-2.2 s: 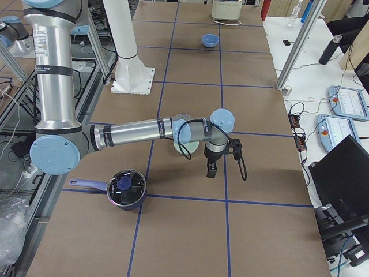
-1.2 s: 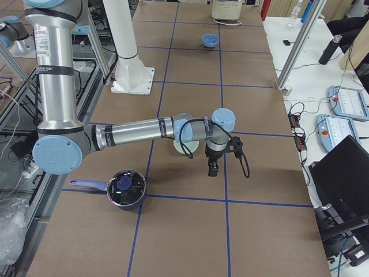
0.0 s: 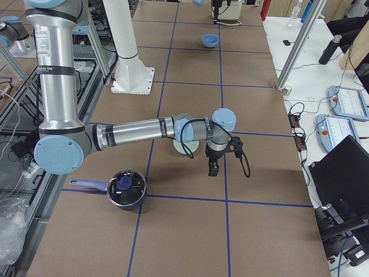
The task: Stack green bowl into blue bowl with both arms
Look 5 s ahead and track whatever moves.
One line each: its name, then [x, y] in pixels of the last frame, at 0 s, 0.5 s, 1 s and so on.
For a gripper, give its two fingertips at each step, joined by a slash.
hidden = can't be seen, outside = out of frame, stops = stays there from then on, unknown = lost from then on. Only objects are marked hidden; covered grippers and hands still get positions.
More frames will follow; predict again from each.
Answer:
blue bowl: [210, 40] [210, 40] [210, 40] [210, 40] [210, 41] [210, 41] [211, 41] [212, 42] [213, 43] [214, 49] [215, 57]
robot's left gripper: [215, 19]/[215, 24] [212, 26]/[212, 31] [210, 30]/[210, 34] [210, 32]/[209, 36] [209, 34]/[209, 36] [210, 35]/[209, 37] [210, 36]/[210, 38] [210, 37]/[210, 38] [212, 38]/[212, 38] [214, 38]/[214, 38] [214, 47]/[214, 47]

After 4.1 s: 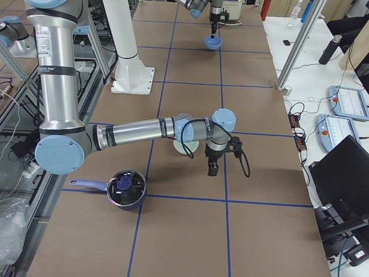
blue bowl: [213, 43] [214, 51] [216, 59] [217, 67] [214, 72] [212, 77] stops
robot's left gripper: [212, 38]/[212, 38] [215, 39]/[215, 39] [213, 51]/[214, 51] [213, 62]/[213, 63] [210, 70]/[210, 70] [207, 73]/[208, 73] [207, 72]/[208, 73] [210, 62]/[213, 68] [221, 40]/[224, 45] [227, 28]/[228, 34] [227, 27]/[228, 33]
robot's right gripper: [208, 157]/[210, 174] [208, 157]/[210, 174] [210, 154]/[213, 171] [212, 152]/[215, 168] [215, 146]/[219, 162] [216, 143]/[220, 159] [215, 142]/[220, 158] [214, 137]/[218, 153] [204, 142]/[208, 157] [196, 146]/[200, 161] [190, 147]/[195, 161]

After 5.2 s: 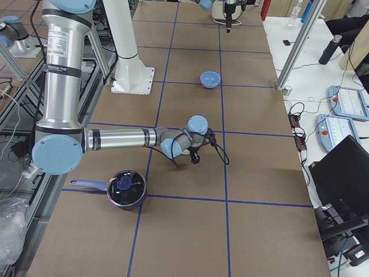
green bowl: [186, 143] [187, 143] [187, 142] [192, 135] [197, 127] [202, 112] [207, 93] [212, 75] stops
robot's right gripper: [188, 147]/[193, 161] [187, 149]/[190, 158] [189, 151]/[190, 153] [191, 150]/[191, 151] [197, 141]/[197, 142] [211, 115]/[211, 116] [215, 96]/[215, 96] [216, 84]/[216, 84] [216, 82]/[216, 83] stops

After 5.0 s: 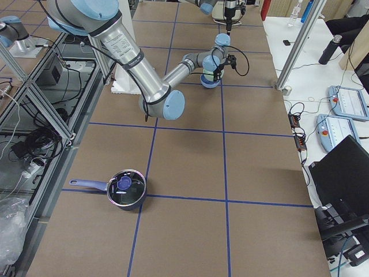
robot's left gripper: [227, 30]/[228, 36] [227, 30]/[228, 36] [227, 30]/[228, 36] [227, 30]/[228, 36] [227, 30]/[228, 36] [227, 30]/[228, 36] [227, 30]/[228, 36] [228, 30]/[228, 35] [230, 25]/[229, 31] [230, 18]/[229, 23] [229, 10]/[227, 16]
robot's right gripper: [215, 80]/[215, 81] [214, 82]/[214, 82] [213, 82]/[213, 82] [213, 82]/[213, 83] [213, 82]/[213, 83] [213, 79]/[214, 86] [214, 74]/[217, 84] [218, 75]/[221, 87] [223, 72]/[227, 86] [230, 95]/[233, 109] [227, 131]/[227, 148]

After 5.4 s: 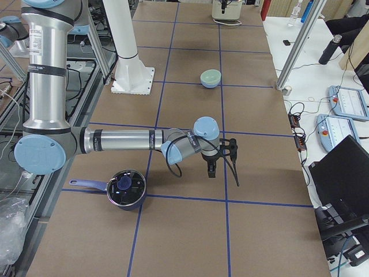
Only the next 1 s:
robot's right gripper: [213, 156]/[213, 174] [205, 168]/[203, 187] [206, 167]/[203, 185]

